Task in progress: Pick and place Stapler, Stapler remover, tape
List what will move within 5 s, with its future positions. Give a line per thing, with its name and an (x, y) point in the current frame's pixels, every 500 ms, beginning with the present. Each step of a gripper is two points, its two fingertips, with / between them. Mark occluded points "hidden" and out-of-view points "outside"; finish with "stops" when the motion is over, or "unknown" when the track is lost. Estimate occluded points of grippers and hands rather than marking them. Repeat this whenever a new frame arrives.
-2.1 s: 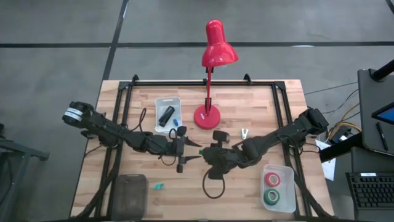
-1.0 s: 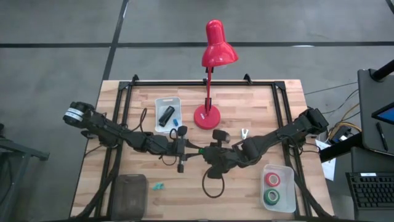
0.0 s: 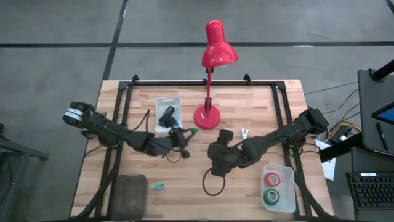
robot's left gripper: (193, 128)/(195, 132) (174, 112)/(177, 115) (168, 114)/(170, 116) (168, 117)/(171, 119) (167, 117)/(171, 119) (168, 113)/(173, 115) (183, 120)/(187, 124) (193, 131)/(195, 136) stops
robot's right gripper: (209, 155)/(212, 144) (213, 155)/(216, 145) (211, 155)/(214, 146) (211, 156)/(214, 146) (211, 156)/(214, 146) (211, 156)/(214, 147) (216, 154)/(218, 145) (225, 145)/(227, 137) (227, 142)/(228, 136) (227, 139)/(227, 139) (221, 146)/(221, 146)

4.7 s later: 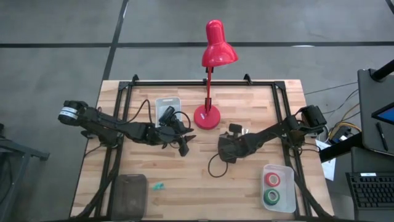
silver staple remover: hidden hidden hidden (204, 153) (203, 153) (201, 154) (200, 152) (199, 152) (190, 158) (160, 188) (140, 195)
robot's left gripper: (193, 130)/(195, 135) (195, 135)/(196, 141) (201, 138)/(202, 144) (205, 141)/(206, 146) (206, 141)/(207, 147) (206, 142)/(207, 147) (206, 144)/(206, 144) (206, 144)/(206, 145) (198, 149)/(198, 149) (169, 185)/(169, 185) (142, 191)/(142, 191)
robot's right gripper: (226, 140)/(226, 140) (217, 157)/(217, 157) (210, 160)/(210, 160) (208, 158)/(208, 158) (207, 156)/(207, 156) (205, 155)/(205, 155) (205, 155)/(205, 155) (205, 156)/(205, 155) (210, 165)/(210, 158) stops

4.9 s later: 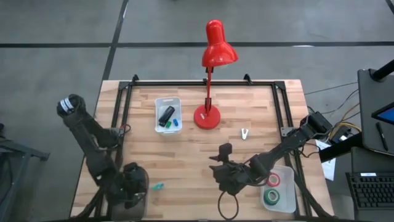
robot's left gripper: (145, 191)/(145, 191) (140, 188)/(140, 189) (141, 184)/(142, 185) (143, 181)/(144, 183) (145, 184)/(146, 188) (156, 162)/(158, 167) (179, 146)/(182, 150) (200, 147)/(200, 151) stops
robot's right gripper: (210, 165)/(210, 158) (210, 164)/(210, 157) (209, 163)/(209, 156) (209, 163)/(209, 156) (209, 162)/(209, 156) (210, 160)/(211, 154) (223, 145)/(225, 140) (235, 144)/(237, 140) (229, 153)/(231, 149) (241, 133)/(244, 131) (240, 133)/(242, 131)

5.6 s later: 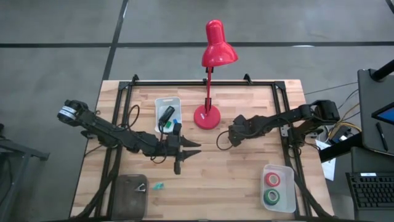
teal and silver staple remover: hidden hidden hidden (220, 138) (216, 143) (216, 143) (216, 143) (215, 144) (215, 144) (208, 150) (178, 178)
robot's left gripper: (201, 145)/(201, 150) (201, 145)/(201, 150) (200, 145)/(200, 150) (198, 142)/(199, 147) (202, 143)/(203, 148) (209, 145)/(210, 149) (211, 145)/(211, 149) (211, 146)/(211, 147) (211, 147)/(211, 147) (207, 146)/(207, 147) (174, 184)/(174, 184)
robot's right gripper: (241, 131)/(242, 129) (241, 131)/(241, 131) (227, 137)/(227, 137) (220, 142)/(220, 142) (215, 147)/(215, 147) (215, 148)/(215, 148) (215, 148)/(215, 148) (215, 149)/(215, 149) (214, 150)/(214, 150) (214, 158)/(216, 150) (216, 159)/(218, 151)

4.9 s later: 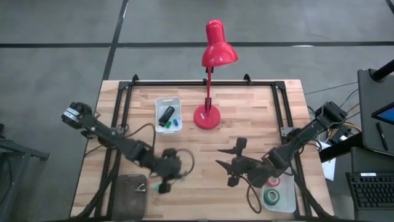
teal and silver staple remover: (184, 175) (152, 189) (140, 192) (136, 188) hidden hidden hidden hidden (136, 192) stops
robot's left gripper: (181, 176)/(181, 176) (149, 197)/(149, 197) (137, 198)/(137, 198) (134, 191)/(135, 191) (136, 190)/(136, 190) (138, 188)/(141, 192) (153, 189)/(155, 195) (156, 180)/(159, 186) (156, 178)/(157, 183) (157, 182)/(158, 187) (157, 182)/(158, 187)
robot's right gripper: (216, 160)/(218, 151) (214, 152)/(217, 144) (213, 149)/(216, 140) (213, 147)/(216, 139) stops

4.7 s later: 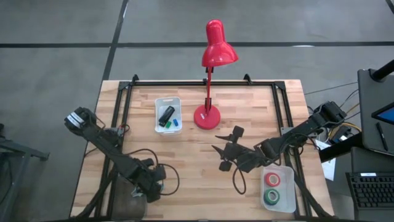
teal and silver staple remover: (158, 186) hidden hidden hidden (159, 188) (159, 190) (180, 191) (183, 192) stops
robot's left gripper: (157, 182)/(158, 187) (156, 183)/(157, 186) (158, 186)/(158, 187) (160, 188)/(160, 188) (158, 188)/(158, 188) (139, 193)/(139, 193) (150, 185)/(151, 186) (178, 177)/(179, 184) (182, 183)/(182, 189) stops
robot's right gripper: (212, 145)/(216, 137) (212, 145)/(215, 137) (212, 145)/(215, 137) (212, 144)/(216, 136) (212, 144)/(215, 136) (212, 145)/(215, 137) (211, 144)/(214, 136) (209, 151)/(211, 142) stops

